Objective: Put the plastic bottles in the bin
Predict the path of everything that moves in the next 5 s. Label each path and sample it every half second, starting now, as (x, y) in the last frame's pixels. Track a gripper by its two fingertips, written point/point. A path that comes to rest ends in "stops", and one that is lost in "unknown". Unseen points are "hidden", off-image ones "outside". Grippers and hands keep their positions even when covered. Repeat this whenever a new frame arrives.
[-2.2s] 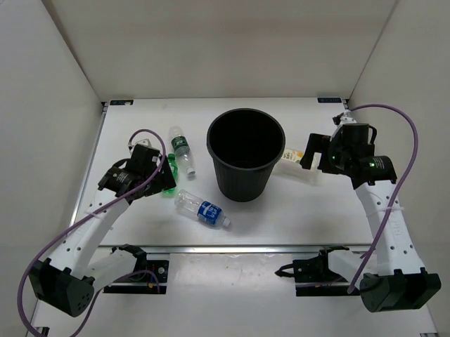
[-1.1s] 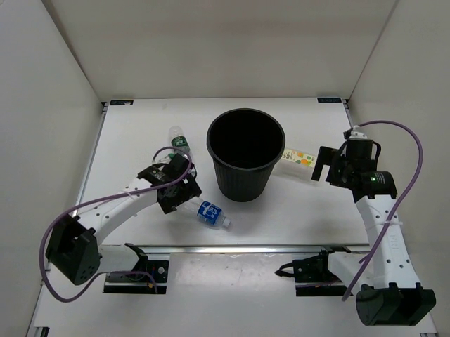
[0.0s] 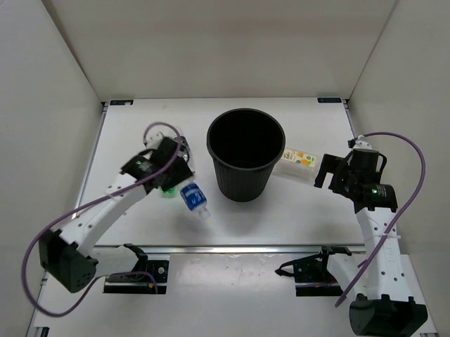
clear bottle with blue label: (188, 189) (197, 125) (239, 132) (241, 163) (241, 165) (240, 167) stops
square bottle with fruit label: (294, 163) (294, 163) (294, 163) (294, 163) (291, 161) (289, 160) (297, 167) (299, 177) (300, 178) (305, 159) (313, 132)
robot's left gripper: (175, 183)/(189, 174) (184, 100)/(202, 94) (221, 96)/(249, 95) (198, 95)/(227, 90) (189, 104)/(217, 98) (181, 111)/(208, 105) (179, 113)/(206, 106) (176, 116)/(202, 109) (171, 116)/(197, 108) (169, 118)/(195, 109) (163, 116)/(188, 106)
robot's right gripper: (318, 180)/(344, 186) (298, 161)/(320, 159) (296, 140)/(314, 132) (274, 141)/(287, 132) (265, 151)/(277, 141) (259, 159)/(269, 147) (263, 166)/(273, 156) (270, 164)/(276, 159) (273, 159)/(278, 155) (295, 129)/(302, 127) (312, 112)/(321, 111)

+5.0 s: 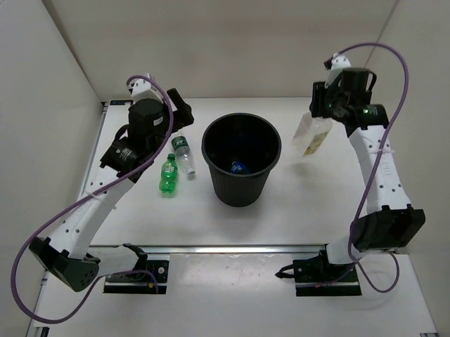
square bottle with fruit label: (313, 131) (277, 97) (258, 135) (252, 155) (252, 155) (252, 155) (252, 156) (252, 158) (246, 161) stops
small green bottle: (169, 175) (169, 175) (169, 175) (169, 175) (169, 172) (175, 124) (196, 111) (226, 165) stops
clear bottle with green label: (182, 151) (182, 151) (183, 151) (184, 151) (185, 151) (183, 151) (182, 151) (182, 151) (182, 151) (183, 152) (182, 140)
robot's left gripper: (162, 116)/(188, 106) (143, 130)/(167, 117) (148, 166)/(171, 157) (156, 178)/(178, 170) (160, 186)/(180, 180) (157, 152)/(174, 145) (197, 97)/(218, 94) (213, 126)/(239, 127) (152, 126)/(175, 115) (170, 148)/(190, 139) (174, 152)/(190, 145)
robot's right gripper: (313, 107)/(322, 106) (272, 72)/(283, 67) (264, 102)/(275, 96) (273, 106)/(298, 94) (299, 131)/(323, 129) (302, 156)/(325, 158) (313, 165)/(336, 171) (332, 144)/(359, 152) (329, 114)/(359, 118) (324, 106)/(351, 109) (321, 109)/(346, 113)

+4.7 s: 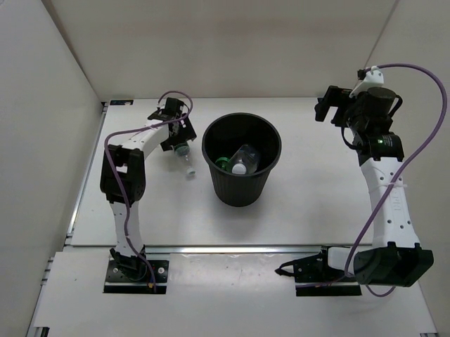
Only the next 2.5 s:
clear bottle with green label: (183, 152) (181, 133) (183, 104) (212, 92) (249, 126) (259, 131)
robot's left gripper: (171, 148)/(191, 139) (177, 150)/(188, 145) (172, 98)/(188, 91) (201, 86)/(217, 78) (237, 124)/(258, 114) (186, 96)/(211, 83)
robot's right gripper: (319, 106)/(346, 110) (320, 111)/(345, 115) (321, 121)/(347, 124) (313, 145)/(336, 150) (313, 148)/(336, 153) (317, 148)/(341, 155)

